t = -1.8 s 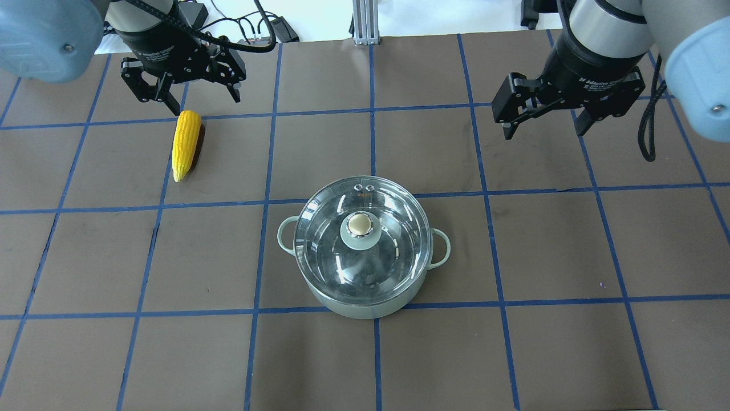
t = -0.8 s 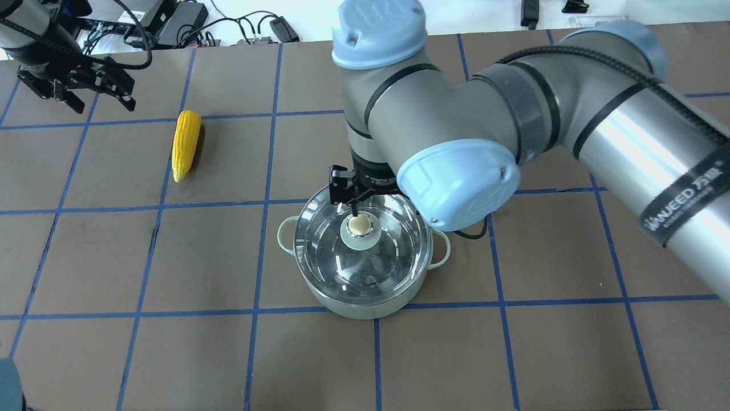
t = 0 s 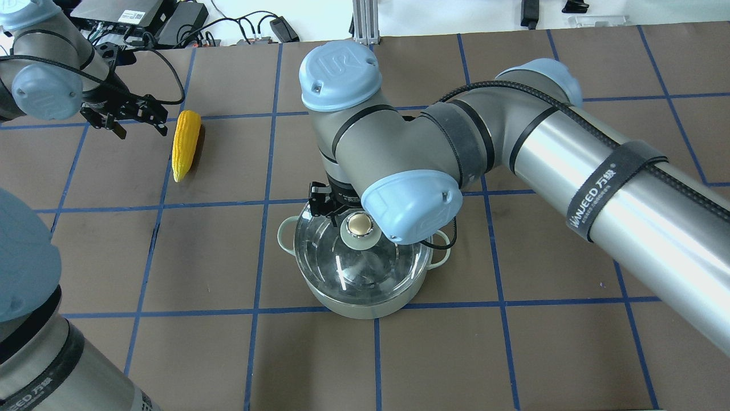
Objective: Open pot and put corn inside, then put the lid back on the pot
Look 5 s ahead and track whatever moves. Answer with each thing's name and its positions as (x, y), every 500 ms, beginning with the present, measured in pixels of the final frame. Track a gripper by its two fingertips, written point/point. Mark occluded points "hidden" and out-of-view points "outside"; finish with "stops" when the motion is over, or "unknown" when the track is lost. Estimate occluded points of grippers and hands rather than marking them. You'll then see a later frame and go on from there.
yellow corn cob: (186, 145) (186, 145) (186, 145) (188, 139) (189, 134) (201, 129) (255, 130) (299, 152) (333, 180) (340, 200) (346, 220)
glass pot lid with knob: (363, 239) (363, 239) (364, 237) (375, 219) (387, 202) (416, 182) (506, 160) (525, 166) stops
robot's left gripper: (126, 135)/(164, 132) (155, 136)/(189, 131) (170, 135)/(203, 131) (179, 139)/(202, 136) (180, 131)/(195, 129) (197, 115)/(212, 114) (255, 113)/(271, 111) (297, 138)/(314, 134) (334, 176)/(352, 173) (343, 204)/(361, 202) (345, 213)/(363, 211)
robot's right gripper: (339, 222)/(392, 222) (337, 223)/(389, 223) (340, 224)/(385, 224) (348, 226)/(377, 226) (348, 213)/(376, 213) (397, 162)/(427, 161) (500, 139)/(532, 137) (515, 146)/(548, 144) stops

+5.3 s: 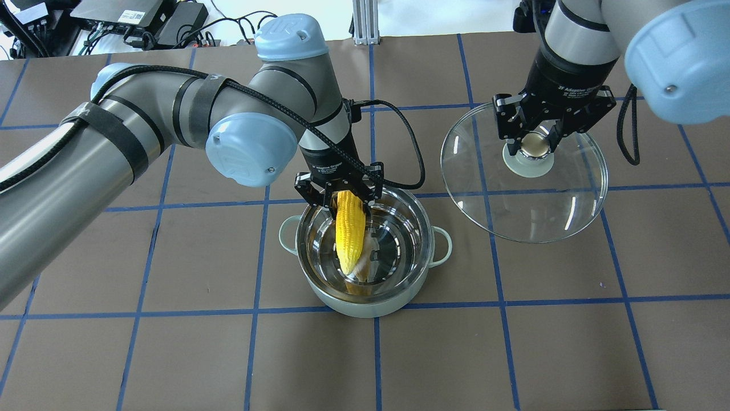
yellow corn cob: (350, 232) (357, 237) (365, 241) stops
glass pot lid with knob: (525, 171) (495, 180) (466, 189) (419, 205) (367, 229) (363, 236) stops
robot's left gripper: (338, 216)/(367, 213) (318, 207)/(366, 200) (272, 134)/(323, 126) (217, 101)/(270, 89) (208, 102)/(263, 89) (198, 106)/(253, 100) (167, 101)/(224, 103) (158, 108)/(215, 111) (161, 121)/(218, 123) stops
robot's right gripper: (513, 151)/(546, 149) (513, 151)/(546, 149) (498, 154)/(531, 153) (396, 186)/(426, 186) (350, 211)/(379, 210) (348, 221)/(376, 220) stops

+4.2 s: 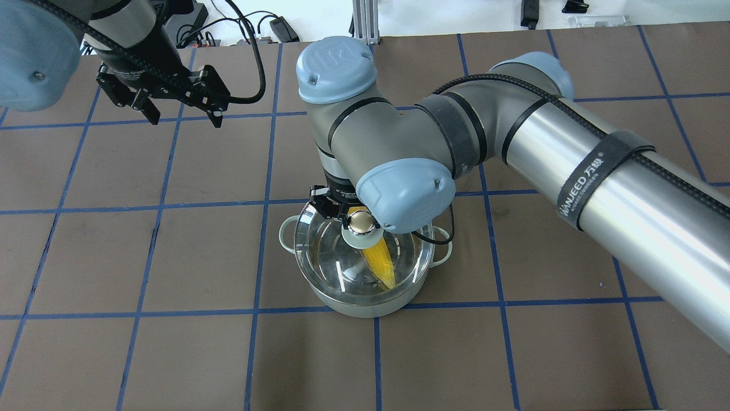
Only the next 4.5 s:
robot's left gripper: (161, 121)/(218, 123) (164, 122)/(221, 124) (166, 126)/(222, 127) (167, 126)/(223, 128) (168, 127)/(224, 129) (167, 127)/(223, 129) (168, 128)/(224, 129) (188, 126)/(242, 123) (182, 126)/(237, 125) (182, 125)/(236, 125)
robot's right gripper: (349, 225)/(376, 224) (349, 225)/(376, 224) (348, 225)/(376, 224) (349, 225)/(376, 224) (348, 223)/(375, 222) (334, 219)/(386, 217) (341, 208)/(394, 205) (438, 143)/(496, 138) (500, 129)/(561, 123) (501, 130)/(563, 124)

